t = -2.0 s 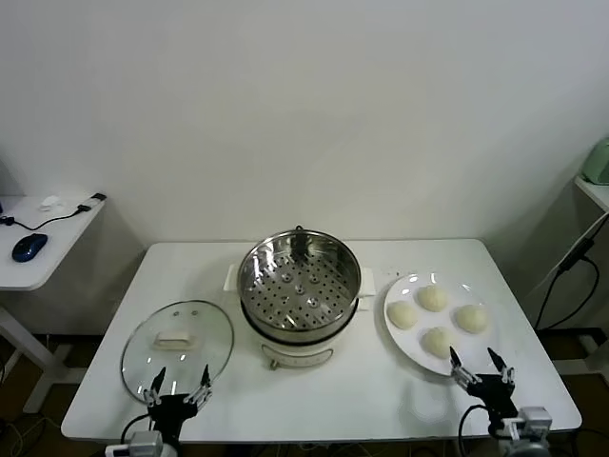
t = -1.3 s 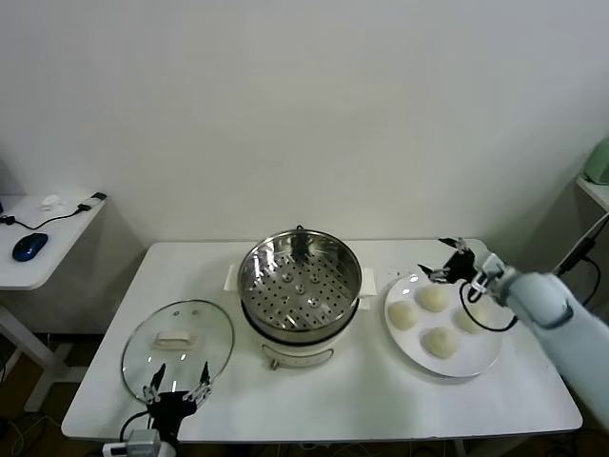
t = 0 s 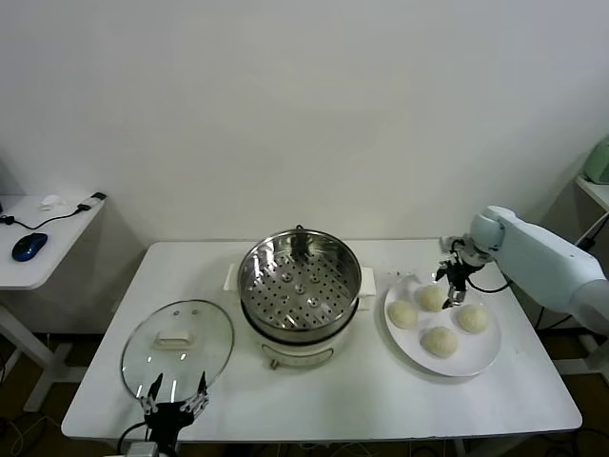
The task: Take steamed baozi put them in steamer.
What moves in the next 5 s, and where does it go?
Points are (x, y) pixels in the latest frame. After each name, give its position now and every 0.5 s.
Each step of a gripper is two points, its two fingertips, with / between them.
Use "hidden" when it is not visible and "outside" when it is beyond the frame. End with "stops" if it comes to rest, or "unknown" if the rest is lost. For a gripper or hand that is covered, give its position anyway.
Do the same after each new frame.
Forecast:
white baozi: (433, 298) (432, 298) (388, 283) (344, 269) (309, 258) (305, 260) (302, 262) stops
white baozi: (402, 314) (402, 314) (402, 314) (402, 314) (402, 314) (402, 314) (402, 314) (402, 314) (402, 314) (402, 314) (388, 282)
robot's left gripper: (162, 374)/(204, 372) (163, 375)/(205, 373) (170, 371)/(212, 370) (171, 366)/(213, 366) (170, 365)/(212, 366) (170, 363)/(212, 363) (171, 360)/(213, 361) (171, 362)/(213, 364) (170, 368)/(212, 369) stops
robot's right gripper: (438, 283)/(442, 311) (434, 286)/(437, 306) (373, 212)/(384, 234) (309, 244)/(334, 256) (296, 255)/(319, 263) (285, 250)/(317, 262) (365, 219)/(394, 243) (416, 274)/(428, 306) (409, 296)/(414, 327) (405, 303)/(408, 325) (395, 244)/(399, 266)

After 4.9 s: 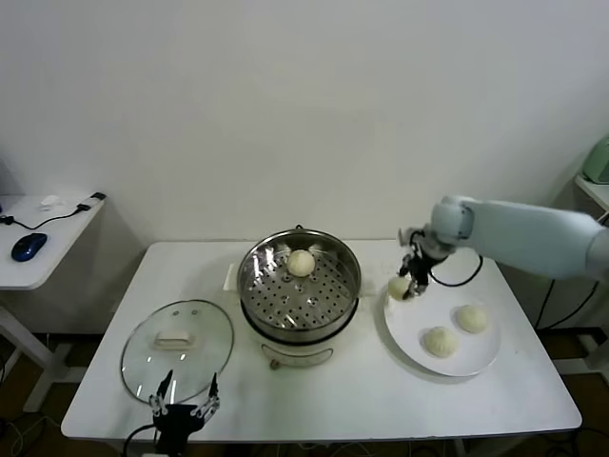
white baozi: (402, 288) (332, 255) (292, 256) (273, 281) (269, 286) stops
white baozi: (441, 342) (441, 342) (441, 342) (441, 342) (441, 342) (441, 342) (441, 342) (441, 341) (429, 331) (373, 289) (325, 258)
robot's right gripper: (402, 262)/(405, 283) (323, 224)/(325, 248) (281, 261)/(283, 285) (271, 271)/(272, 297) (295, 253)/(301, 286) (414, 257)/(427, 291) (450, 309)/(461, 343) (445, 324)/(453, 357) (441, 320)/(447, 347) (383, 228)/(399, 253) (303, 267)/(331, 278)

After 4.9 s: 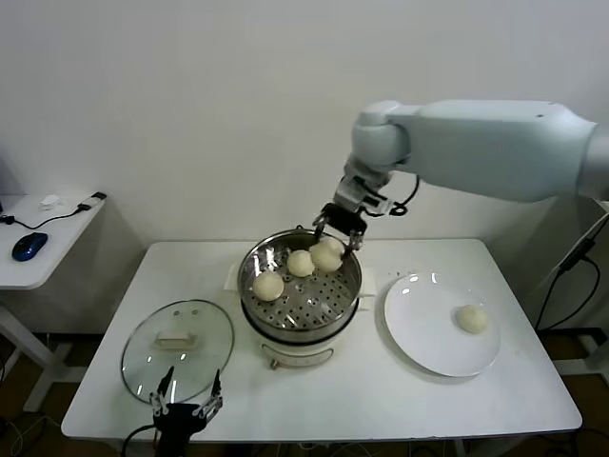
white baozi: (327, 254) (318, 274) (308, 294) (299, 314) stops
white baozi: (472, 318) (472, 318) (472, 318) (472, 318) (472, 318) (472, 318) (471, 315) (444, 301) (379, 272) (335, 267) (328, 285)
robot's right gripper: (311, 254)/(338, 268) (292, 304)/(320, 309) (282, 304)/(320, 312) (384, 232)/(415, 257) (477, 281)/(492, 314) (479, 303)/(487, 334) (472, 306)/(479, 333) (453, 271)/(458, 294) (367, 223)/(370, 249) (335, 258)/(337, 283) (329, 273)/(331, 301)

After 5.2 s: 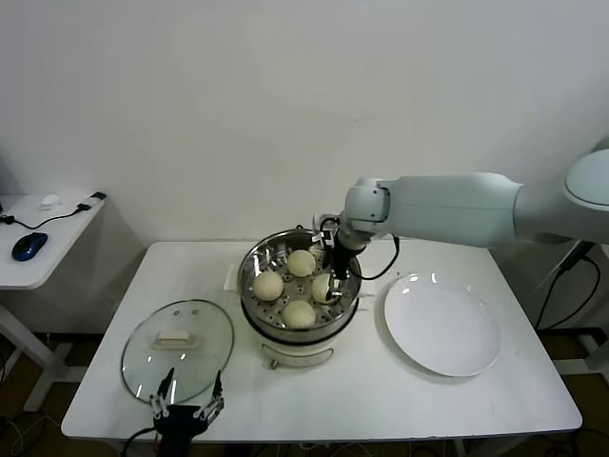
glass lid with white handle: (177, 352) (177, 352) (177, 352) (177, 352) (177, 352) (177, 352) (176, 352) (173, 350) (157, 339) (142, 306) (215, 273)
robot's left gripper: (174, 369)/(219, 370) (172, 353)/(218, 354) (174, 333)/(218, 337) (155, 319)/(201, 326) (158, 328)/(186, 346) (157, 330)/(171, 349) (160, 319)/(172, 338) (165, 326)/(169, 334) (155, 321)/(156, 323) (124, 283)/(125, 285) (193, 248)/(194, 250)
robot's right gripper: (327, 268)/(330, 300) (331, 204)/(324, 237) (403, 191)/(378, 213) (461, 257)/(428, 267) (478, 324)/(442, 328) (480, 346)/(443, 348) (480, 352)/(443, 353) (477, 353)/(441, 354) (478, 352)/(441, 353) (482, 351)/(444, 353) (475, 344)/(438, 347)

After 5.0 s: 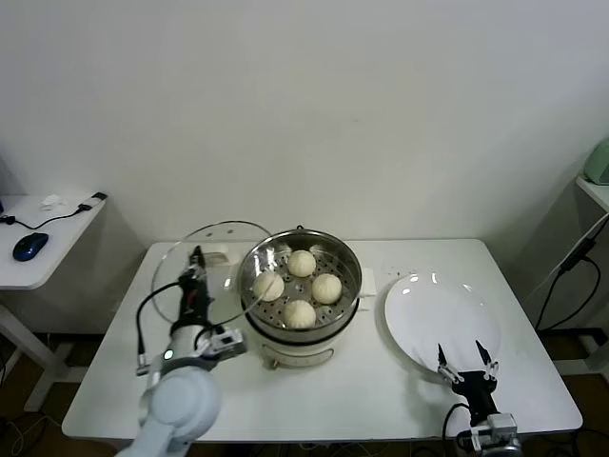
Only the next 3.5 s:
glass lid with white handle: (215, 273) (289, 272) (310, 273) (300, 278) stops
robot's left gripper: (193, 248)/(194, 250) (272, 245)/(273, 248) (297, 244)/(298, 247) (289, 248)/(289, 251) (288, 253)/(288, 255) (293, 245)/(298, 261) (247, 243)/(272, 269) (170, 279)/(211, 291)
robot's right gripper: (475, 344)/(438, 347) (484, 344)/(445, 346) (491, 347)/(451, 347) (490, 344)/(451, 344) (489, 343)/(449, 343) (485, 343)/(445, 343) (479, 339)/(440, 340) (476, 339)/(437, 340)

